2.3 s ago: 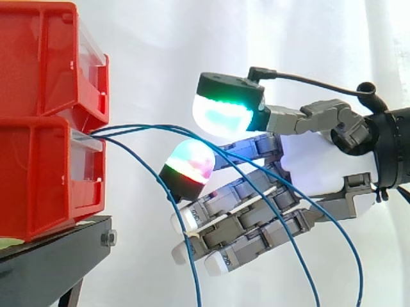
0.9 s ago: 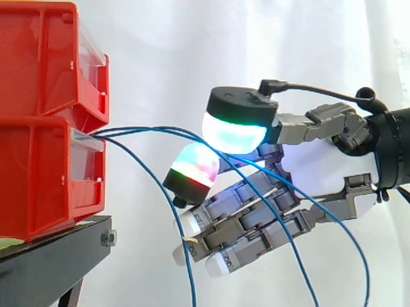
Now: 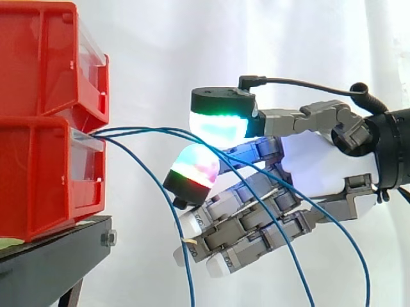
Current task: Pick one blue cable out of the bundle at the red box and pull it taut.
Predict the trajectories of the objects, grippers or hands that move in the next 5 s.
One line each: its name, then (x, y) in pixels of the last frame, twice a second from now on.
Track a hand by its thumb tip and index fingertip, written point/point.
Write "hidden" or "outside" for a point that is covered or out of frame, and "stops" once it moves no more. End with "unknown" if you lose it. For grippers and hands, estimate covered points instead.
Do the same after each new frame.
blue cable: (263, 171) (262, 170) (261, 170) (262, 169) (263, 169) (263, 168) (260, 169) (256, 174) (266, 168) (291, 144) (314, 111)
blue cable: (237, 173) (238, 173) (239, 173) (233, 174) (225, 175) (218, 176) (214, 178) (211, 181) (207, 183) (196, 186) (170, 197)
blue cable: (168, 201) (168, 201) (168, 201) (167, 201) (166, 202) (165, 202) (165, 202) (165, 202) (163, 203) (158, 205) (150, 206)
five-fingered robot hand: (213, 134)/(200, 159) (215, 135)/(200, 159) (217, 135)/(200, 159) (217, 132)/(200, 159) (216, 127)/(200, 160) (215, 128)/(201, 160) (215, 135)/(201, 160) (218, 140)/(202, 162) (234, 139)/(219, 162) (278, 125)/(265, 149) (336, 104)/(321, 128)

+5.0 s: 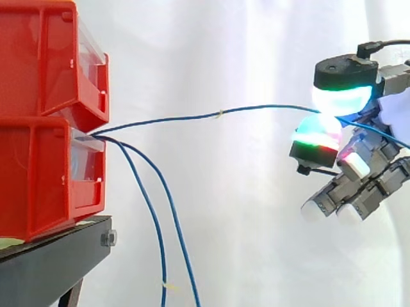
blue cable: (314, 111) (311, 99) (308, 87) (306, 79) stops
blue cable: (170, 197) (168, 198) (166, 199) (164, 200) stops
five-fingered robot hand: (336, 104)/(321, 128) (328, 90)/(312, 114) (320, 77)/(303, 100) (315, 69)/(298, 91) stops

